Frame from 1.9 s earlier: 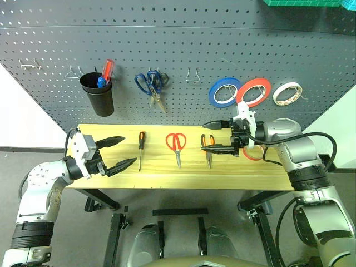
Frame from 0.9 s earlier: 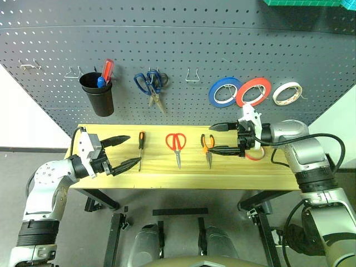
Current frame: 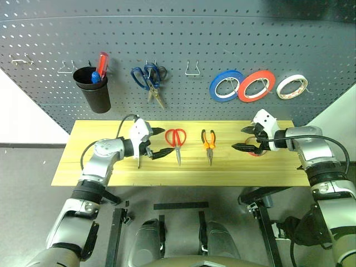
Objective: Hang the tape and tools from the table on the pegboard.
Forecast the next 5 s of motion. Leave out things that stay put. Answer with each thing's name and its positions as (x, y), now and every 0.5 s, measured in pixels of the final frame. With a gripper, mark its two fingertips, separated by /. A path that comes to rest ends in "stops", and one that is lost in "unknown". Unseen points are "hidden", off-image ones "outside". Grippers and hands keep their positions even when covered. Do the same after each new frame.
red tape roll: (256, 146) (254, 131) (258, 126) (253, 124) (251, 123) (272, 92) (271, 81) (257, 82) (249, 83) stops
orange and black pliers: (209, 146) (204, 133) (207, 126) (208, 126) (209, 126) (207, 132) (205, 137) (205, 139) stops
red-handled scissors: (176, 144) (170, 133) (171, 126) (172, 126) (172, 125) (172, 132) (172, 137) (171, 139) stops
black and orange screwdriver: (140, 146) (130, 137) (130, 129) (130, 128) (131, 128) (132, 135) (133, 140) (133, 143) stops
left gripper: (165, 130)/(175, 149) (188, 125)/(198, 144) (187, 123)/(197, 143) (185, 124)/(196, 144) (176, 124)/(185, 146) (167, 107)/(174, 135) (161, 98)/(169, 127) (158, 95)/(168, 122) (155, 95)/(166, 121) (151, 110)/(163, 132) (148, 123)/(160, 142)
right gripper: (241, 130)/(231, 146) (251, 127)/(241, 144) (249, 123)/(239, 138) (245, 128)/(243, 133) (245, 132)/(244, 135) (264, 104)/(262, 108) (261, 94)/(259, 97) (248, 93)/(246, 96) (247, 88)/(238, 100) (236, 114)/(224, 129) (212, 126)/(205, 134)

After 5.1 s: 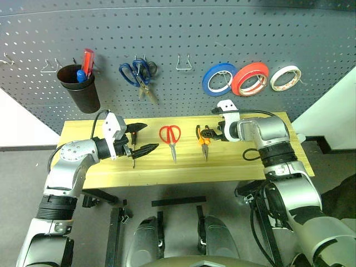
red tape roll: (251, 82) (256, 72) (263, 60) (265, 58) (265, 58) (269, 68) (255, 78) (244, 84) (240, 82) (243, 83) (244, 83)
orange and black pliers: (204, 141) (204, 135) (206, 128) (206, 123) (202, 125) (202, 116) (197, 62) (193, 27) (182, 25) (179, 45) (179, 59)
red-handled scissors: (171, 141) (170, 135) (169, 128) (170, 126) (170, 126) (174, 131) (172, 138) (168, 142) stops
black and orange screwdriver: (133, 144) (131, 138) (129, 131) (129, 130) (129, 130) (134, 132) (133, 140) (131, 146) stops
left gripper: (147, 125)/(159, 144) (148, 126)/(160, 146) (148, 128)/(161, 147) (146, 131)/(159, 149) (144, 129)/(157, 147) (135, 119)/(148, 138) (126, 92)/(142, 113) (120, 76)/(138, 98) (120, 78)/(139, 99) stops
right gripper: (207, 127)/(201, 133) (207, 123)/(199, 129) (209, 120)/(197, 125) (209, 122)/(202, 126) (204, 126)/(199, 129) (201, 120)/(198, 123) (194, 63)/(189, 65) (187, 28)/(182, 29) (177, 30)/(172, 31) (175, 51)/(170, 53) (193, 36)/(168, 41)

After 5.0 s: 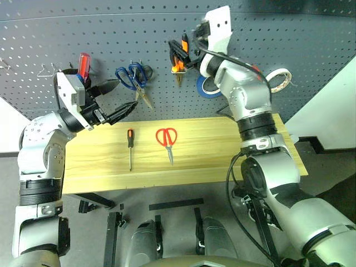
red tape roll: (244, 83) (243, 83) (251, 88) (257, 89) (256, 84) (255, 79) (255, 75) (255, 75) (256, 75) (256, 76) (253, 81)
orange and black pliers: (179, 59) (179, 59) (189, 61) (195, 59) (191, 53) (189, 49) (187, 45) (188, 45) (188, 45) (189, 45) (188, 51)
red-handled scissors: (167, 144) (167, 144) (174, 144) (176, 142) (175, 140) (173, 138) (171, 136) (168, 133) (164, 131) (166, 123) (154, 91)
black and orange screwdriver: (131, 147) (131, 147) (137, 146) (140, 144) (137, 142) (136, 140) (133, 139) (134, 139) (135, 139) (135, 139) (135, 142)
left gripper: (120, 81)/(138, 101) (118, 114)/(134, 131) (120, 132)/(136, 146) (137, 137)/(156, 146) (163, 139)/(181, 143) (164, 140)/(181, 143) (163, 141)/(179, 142) (161, 140)/(172, 142) (157, 139)/(164, 141) (159, 135)/(162, 137) (147, 105)/(152, 107)
right gripper: (193, 36)/(168, 41) (202, 87)/(188, 102) (193, 121)/(181, 135) (205, 122)/(199, 142) (214, 120)/(214, 141) (217, 117)/(217, 138) (221, 115)/(221, 137) (223, 109)/(222, 131) (224, 102)/(223, 126) (226, 94)/(224, 117) (233, 73)/(228, 97)

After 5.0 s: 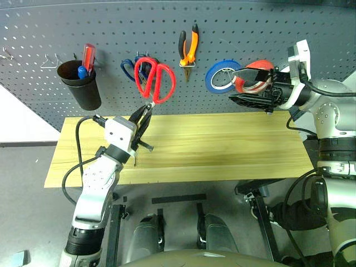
red tape roll: (253, 81) (249, 85) (249, 85) (248, 85) (248, 87) (251, 87) (254, 87) (258, 77) (263, 73) (260, 73) (257, 72)
orange and black pliers: (188, 51) (185, 58) (186, 58) (184, 58) (184, 60) (186, 60) (189, 59) (191, 46) (194, 40) (190, 40) (186, 39)
red-handled scissors: (154, 91) (144, 90) (151, 86) (149, 90) (146, 88) (147, 89) (149, 88) (145, 78) (147, 75) (143, 75) (141, 75)
black and orange screwdriver: (135, 142) (135, 146) (135, 146) (135, 146) (135, 147) (136, 146) (137, 145) (138, 139) (139, 136) (139, 139) (140, 144)
left gripper: (147, 105)/(152, 107) (139, 103)/(143, 105) (148, 98)/(151, 99) (137, 96)/(161, 101) (128, 88)/(154, 97) (122, 112)/(146, 118) (118, 137)/(137, 140) (123, 136)/(141, 137) (131, 131)/(146, 132) (136, 134)/(145, 135) (139, 138)/(143, 138)
right gripper: (233, 73)/(228, 97) (233, 66)/(228, 90) (233, 66)/(228, 91) (233, 72)/(226, 96) (229, 80)/(224, 103) (213, 91)/(208, 113) (194, 103)/(190, 123) (205, 107)/(201, 126) (206, 110)/(202, 129) (209, 108)/(205, 127) (210, 105)/(207, 126)

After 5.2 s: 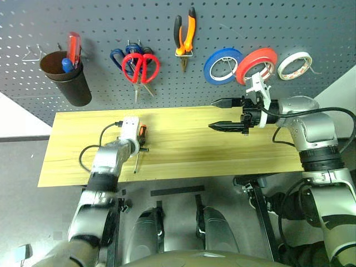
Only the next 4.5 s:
red tape roll: (256, 71) (262, 74) hidden hidden (252, 85) (252, 85) (252, 86) (249, 88) (245, 89) (245, 90)
orange and black pliers: (184, 39) (193, 42) (195, 46) (193, 51) (193, 54) (192, 55) (192, 57) (189, 60) (183, 62) (184, 63)
red-handled scissors: (140, 75) (147, 75) (150, 78) (151, 81) (152, 83) (150, 84) (149, 86) (148, 88) (147, 91) (146, 92)
black and orange screwdriver: (140, 146) (130, 109) (102, 49) (73, 17) (64, 25) (75, 53) (86, 66) (88, 70) (85, 74) (86, 75)
left gripper: (140, 139)/(143, 140) (130, 101)/(135, 103) (98, 38)/(104, 39) (67, 0)/(73, 0) (59, 9)/(66, 10) (55, 24)/(73, 30) (73, 65)/(94, 76) (106, 106)/(121, 123) (132, 123)/(141, 146) (131, 125)/(140, 147)
right gripper: (211, 104)/(208, 126) (208, 76)/(207, 102) (207, 55)/(207, 84) (209, 50)/(208, 78) (210, 50)/(208, 77) (211, 52)/(208, 79) (214, 63)/(211, 89) (220, 87)/(216, 110) (226, 114)/(220, 135) (224, 115)/(219, 135)

